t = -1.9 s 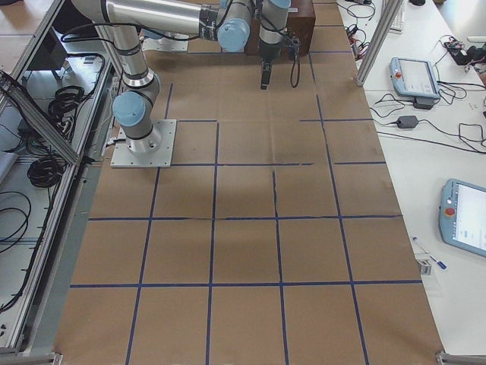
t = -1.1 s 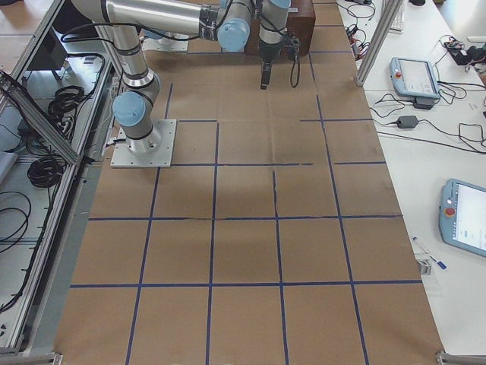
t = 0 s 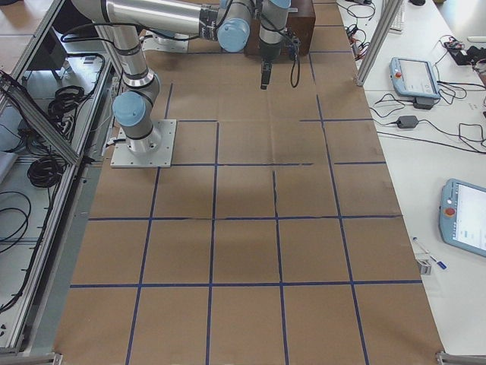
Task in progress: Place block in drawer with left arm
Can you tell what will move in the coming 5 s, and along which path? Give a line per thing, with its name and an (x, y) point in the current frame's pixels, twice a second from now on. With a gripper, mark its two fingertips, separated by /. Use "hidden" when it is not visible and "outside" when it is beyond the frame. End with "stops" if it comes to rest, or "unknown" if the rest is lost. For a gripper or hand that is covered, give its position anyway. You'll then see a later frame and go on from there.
robot's left gripper: outside outside outside outside outside outside outside stops

